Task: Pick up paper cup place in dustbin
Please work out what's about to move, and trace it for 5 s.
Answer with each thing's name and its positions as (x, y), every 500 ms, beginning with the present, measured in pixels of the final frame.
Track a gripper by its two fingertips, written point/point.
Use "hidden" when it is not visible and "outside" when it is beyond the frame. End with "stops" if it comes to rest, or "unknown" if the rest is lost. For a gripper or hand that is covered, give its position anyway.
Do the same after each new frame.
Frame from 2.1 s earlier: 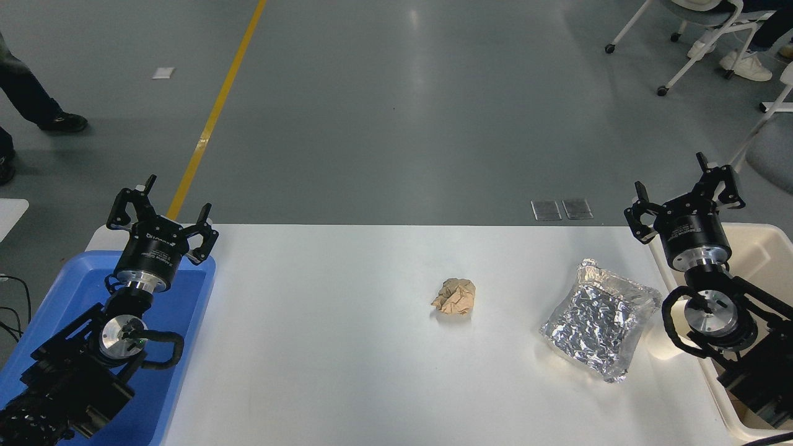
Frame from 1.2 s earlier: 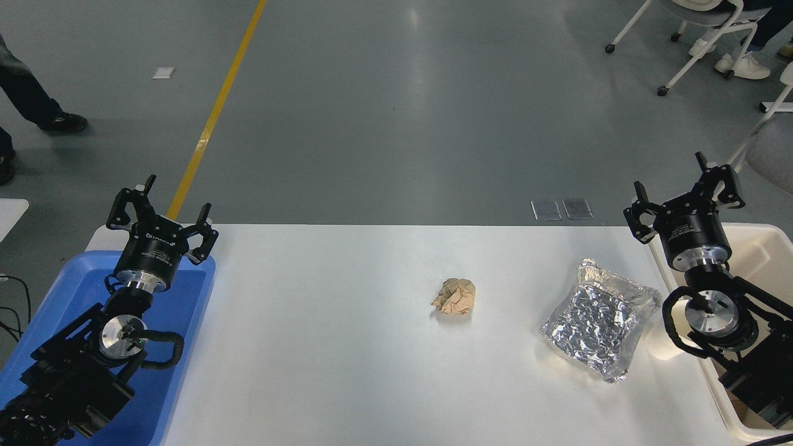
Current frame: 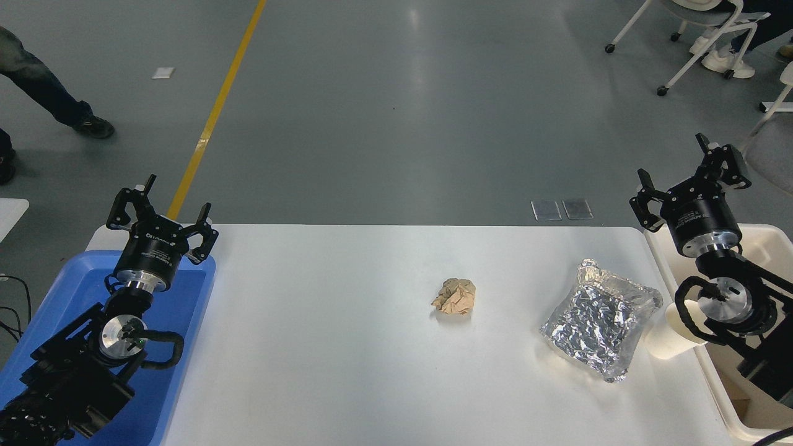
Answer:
robot's right gripper: (694, 136)/(641, 169) (657, 137)/(646, 185) (679, 97)/(705, 136) (680, 123)/(727, 151) (747, 220)/outside (758, 262)/outside (725, 291)/(790, 323) (721, 310)/(781, 339) (698, 314)/(753, 338) (690, 329)/(726, 343) (696, 336)/(710, 341)

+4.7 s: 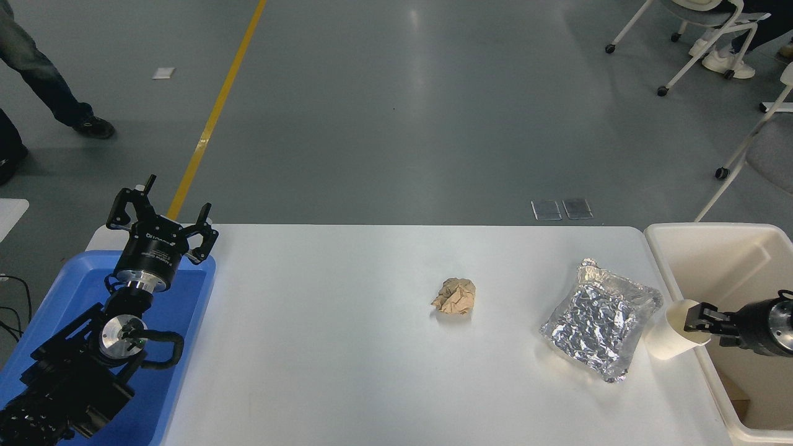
white paper cup: (680, 330) (680, 330) (711, 309) (748, 270) (778, 208) (786, 172) (789, 171) hidden (786, 326) (754, 361) hidden
robot's right gripper: (693, 329)/(721, 340) (701, 340)/(701, 340) (713, 331)/(713, 331) (789, 273)/(789, 273) outside outside outside outside outside (783, 328)/outside (765, 259)/outside

